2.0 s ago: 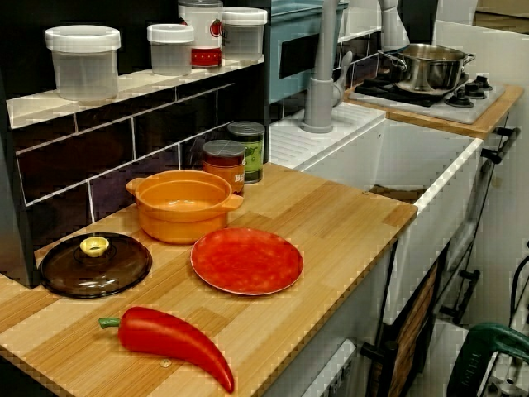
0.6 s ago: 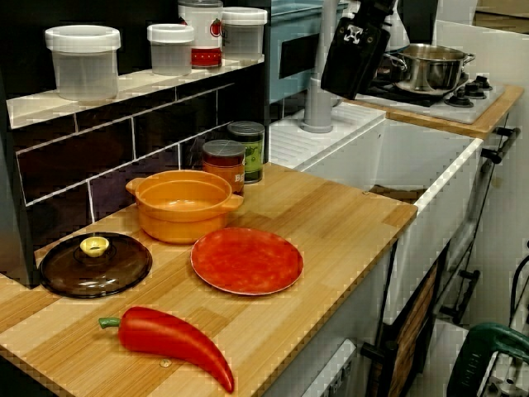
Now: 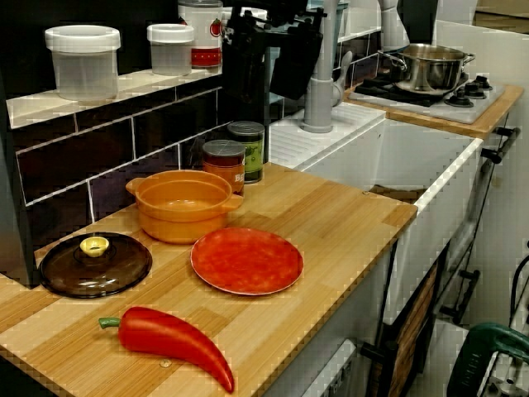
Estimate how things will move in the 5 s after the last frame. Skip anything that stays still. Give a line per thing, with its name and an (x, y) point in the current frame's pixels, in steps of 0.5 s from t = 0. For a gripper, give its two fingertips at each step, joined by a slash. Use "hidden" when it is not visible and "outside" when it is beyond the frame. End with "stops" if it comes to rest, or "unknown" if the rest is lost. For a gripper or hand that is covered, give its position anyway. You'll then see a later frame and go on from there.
black robot gripper: (239, 99)/(284, 97) (230, 121)/(284, 120) (226, 142)/(286, 143) (222, 153)/(282, 155) (214, 159)/(272, 159) (207, 166)/(264, 165) (206, 183)/(261, 179) (205, 199)/(258, 194) (206, 206)/(256, 201) (208, 209)/(253, 206) (215, 209)/(246, 207)

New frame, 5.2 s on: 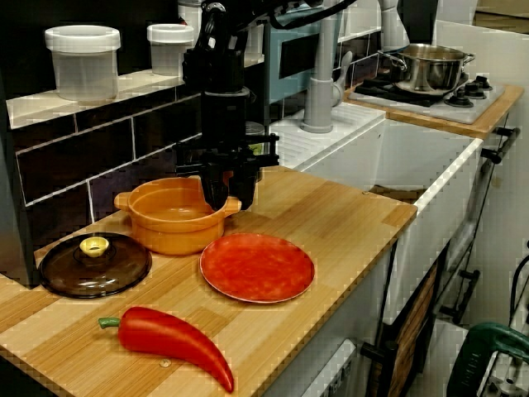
orange pot: (177, 215) (182, 184) (196, 152) (224, 120) (253, 88) (284, 67) (325, 89) (358, 109) (359, 122) (357, 119) (353, 106)
black robot gripper: (217, 208)/(243, 208) (225, 175)/(249, 172) (240, 142)/(264, 139) (269, 111)/(294, 108) (298, 80)/(323, 77) (328, 59)/(354, 57) (366, 82)/(390, 82) (396, 103)/(419, 105) (396, 116)/(420, 117) (394, 113)/(419, 114) (392, 100)/(417, 102)

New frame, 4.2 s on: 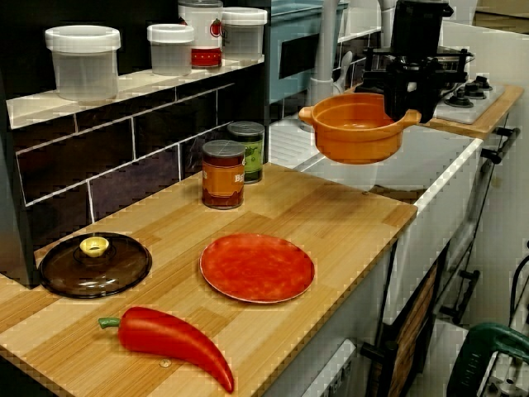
orange pot: (359, 127) (355, 114) (352, 100) (349, 87) (347, 108) (346, 135) (347, 141) (350, 135) (353, 129) hidden hidden
black robot gripper: (396, 121)/(421, 122) (393, 108)/(419, 109) (391, 95)/(417, 97) (388, 82)/(415, 84) (385, 103)/(410, 105) (383, 130)/(407, 132) (384, 137)/(409, 139) (388, 130)/(413, 132) (391, 123)/(417, 124) outside outside

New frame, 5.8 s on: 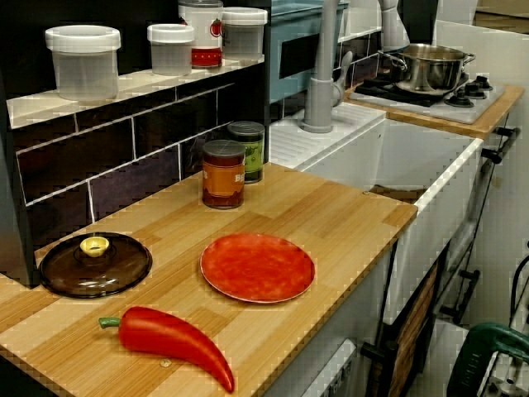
orange pot: hidden hidden hidden hidden (279, 0) (302, 40) (325, 79) (344, 116) (360, 150) (397, 131) (437, 106)
black robot gripper: outside outside outside outside outside outside (378, 88)/(403, 89) (386, 110)/(410, 111) (399, 146)/(423, 146) (435, 126)/(459, 130) (477, 103)/(498, 107)

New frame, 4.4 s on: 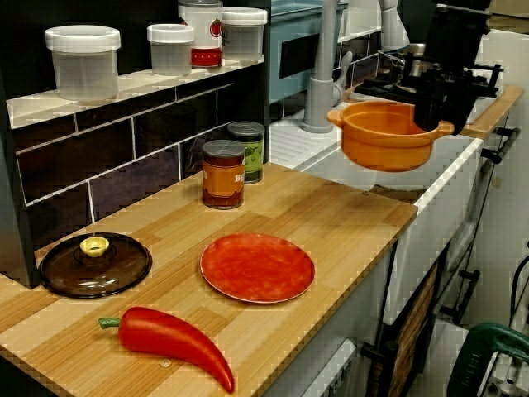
orange pot: (388, 136) (429, 111) (469, 87) (488, 33) (459, 7) (426, 0) (399, 0) (397, 4) (410, 10) (423, 17) (423, 25)
black robot gripper: (427, 131)/(451, 134) (469, 108)/(490, 112) (511, 84)/(527, 89) outside outside outside outside outside outside outside (461, 9)/(486, 8)

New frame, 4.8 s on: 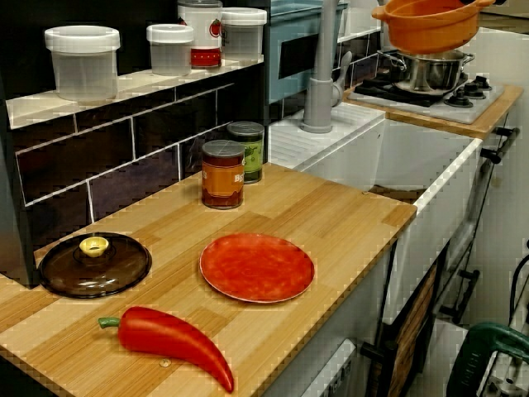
orange pot: (431, 21) (411, 31) (391, 40) (371, 50) (344, 63) (315, 76) (287, 90) (266, 99) (251, 104) (234, 107) (222, 107)
black robot gripper: (469, 5)/(494, 3) (448, 16)/(473, 15) (427, 26)/(451, 27) (406, 37)/(430, 38) (380, 50)/(404, 51) (352, 64)/(376, 63) (324, 77)/(348, 76) (306, 85)/(330, 82) (295, 88)/(318, 84) (282, 89)/(306, 84) (274, 88)/(299, 84)

